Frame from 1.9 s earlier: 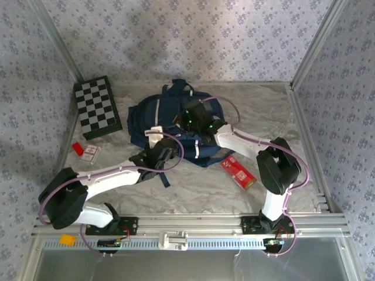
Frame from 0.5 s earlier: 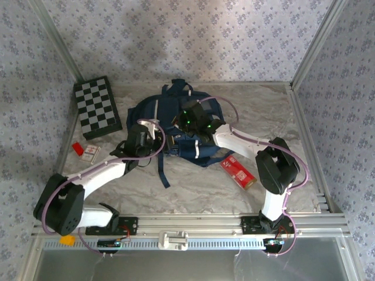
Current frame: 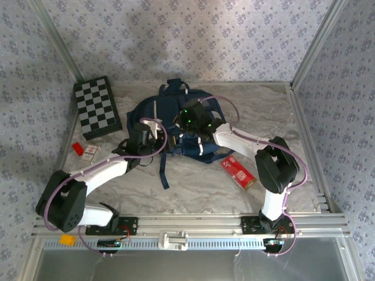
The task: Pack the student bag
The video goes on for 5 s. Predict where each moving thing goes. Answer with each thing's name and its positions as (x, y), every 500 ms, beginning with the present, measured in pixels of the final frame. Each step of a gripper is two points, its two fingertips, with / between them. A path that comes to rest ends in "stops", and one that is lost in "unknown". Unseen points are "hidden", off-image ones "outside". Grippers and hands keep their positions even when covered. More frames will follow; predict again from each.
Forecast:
navy blue backpack: (176, 124) (176, 124) (176, 124) (176, 124) (175, 124) (173, 125) (173, 125) (173, 125) (173, 125) (171, 126) (168, 126)
left gripper: (174, 139)/(175, 146) (184, 146)/(184, 153) (185, 142)/(185, 148) (184, 139)/(185, 144) (179, 137)/(180, 141) (172, 139)/(173, 143) (171, 142)/(172, 146) (169, 141)/(169, 145) (161, 140)/(161, 144) (163, 145)/(163, 150) (172, 155)/(172, 161)
right gripper: (174, 121)/(176, 125) (174, 121)/(176, 125) (174, 120)/(176, 124) (175, 120)/(177, 124) (174, 120)/(176, 124) (172, 121)/(174, 125) (172, 122)/(174, 126) (174, 124)/(178, 129) (179, 129)/(188, 138) (186, 125)/(194, 133) (195, 115)/(198, 119)

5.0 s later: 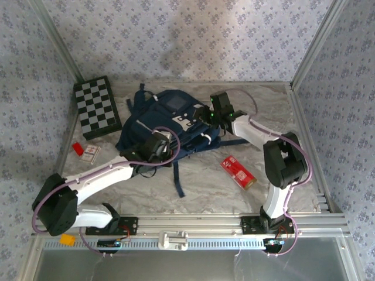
navy blue backpack: (168, 126) (166, 129) (166, 128) (168, 127) (172, 127) (171, 129) (171, 130) (174, 130) (183, 129) stops
left gripper: (172, 155)/(172, 161) (175, 155)/(175, 161) (173, 154)/(173, 160) (168, 154)/(168, 160) (168, 154)/(168, 160) (179, 156)/(178, 162) (182, 155)/(181, 161) (180, 154)/(179, 160) (170, 150)/(169, 154) (167, 149)/(167, 154) (165, 150)/(164, 155)
right gripper: (195, 115)/(198, 119) (188, 135)/(200, 146) (177, 146)/(183, 151) (184, 140)/(188, 144) (196, 128)/(198, 131) (196, 127)/(198, 130) (191, 139)/(195, 144) (192, 142)/(196, 147) (204, 136)/(206, 140) (190, 135)/(193, 139) (183, 136)/(186, 140)

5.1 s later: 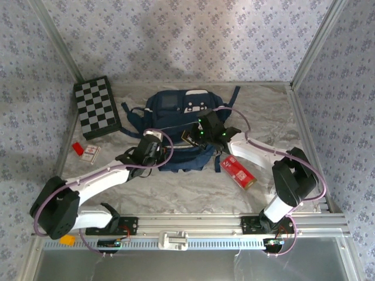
navy blue backpack: (182, 129) (183, 128) (186, 128) (190, 127) (190, 127) (190, 127) (190, 127) (189, 129) stops
left gripper: (165, 150)/(164, 155) (159, 144)/(159, 148) (159, 139)/(159, 143) (158, 134)/(157, 138) (159, 132)/(158, 135) (159, 130)/(159, 133) (160, 128)/(160, 132) (158, 131)/(159, 135) (155, 142)/(156, 145) (155, 143)/(157, 147) (157, 144)/(158, 148)
right gripper: (182, 136)/(185, 140) (186, 141)/(189, 144) (191, 136)/(194, 139) (192, 133)/(195, 136) (190, 135)/(193, 139) (190, 139)/(193, 143) (190, 143)/(192, 148) (181, 147)/(184, 153) (164, 150)/(170, 156) (165, 152)/(172, 157) (167, 150)/(175, 155)

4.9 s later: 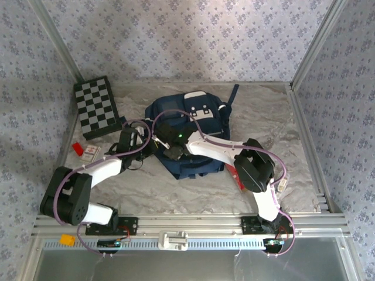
navy blue backpack: (189, 133) (184, 129) (184, 125) (185, 125) (185, 125) (185, 123) (184, 122) (184, 122) (184, 122) (185, 120) (186, 118)
left gripper: (156, 144)/(157, 148) (160, 145)/(161, 149) (168, 151)/(168, 156) (173, 146)/(171, 154) (174, 143)/(172, 149) (169, 141)/(167, 145) (164, 139)/(163, 143) (163, 139)/(162, 143) (163, 138)/(162, 142) (165, 137)/(163, 141) (166, 136)/(165, 141)
right gripper: (165, 153)/(173, 159) (173, 142)/(178, 146) (178, 135)/(182, 138) (179, 134)/(183, 138) (179, 134)/(183, 138) (177, 134)/(181, 137) (172, 133)/(179, 139) (181, 142)/(186, 147) (191, 153)/(197, 159) (194, 152)/(200, 157) (196, 144)/(200, 148)

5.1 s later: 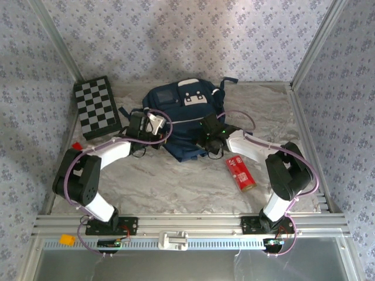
long red box: (241, 173) (241, 173) (241, 173) (241, 173) (234, 172) (233, 172) (232, 172) (235, 168) (238, 163) (237, 157) (226, 151)
left gripper: (166, 136)/(165, 141) (162, 132)/(161, 138) (168, 136)/(168, 143) (192, 150)/(193, 158) (216, 160)/(217, 167) (223, 163)/(224, 170) (224, 165)/(225, 172) (222, 162)/(222, 170) (220, 158)/(218, 168) (210, 152)/(205, 163) (188, 146)/(180, 155)
right gripper: (196, 143)/(200, 147) (200, 146)/(204, 149) (208, 149)/(211, 155) (224, 164)/(235, 175) (227, 174)/(243, 186) (231, 177)/(248, 189) (230, 177)/(245, 188) (233, 173)/(244, 182) (237, 169)/(243, 175) (237, 165)/(239, 170) (227, 158)/(230, 163)

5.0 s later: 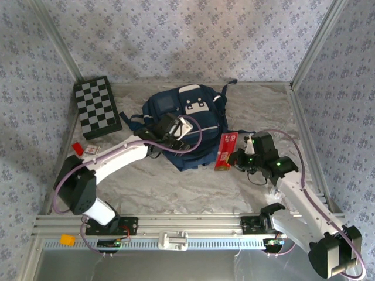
long red box: (226, 151) (227, 150) (226, 152) (200, 129) (195, 122) (195, 125) hidden hidden hidden hidden hidden
left gripper: (188, 146)/(180, 155) (198, 149)/(191, 155) (197, 132)/(194, 135) (193, 117)/(190, 121) (193, 117)/(190, 121) (191, 124)/(187, 128) (177, 130)/(177, 137) (172, 134)/(174, 144) (175, 135)/(176, 149) (177, 136)/(178, 154) (177, 137)/(179, 156)
right gripper: (227, 158)/(230, 163) (229, 157)/(231, 163) (227, 157)/(230, 163) (204, 135)/(206, 139) (196, 128)/(199, 132) (207, 137)/(212, 144) (202, 149)/(204, 158) (201, 154)/(202, 163) stops

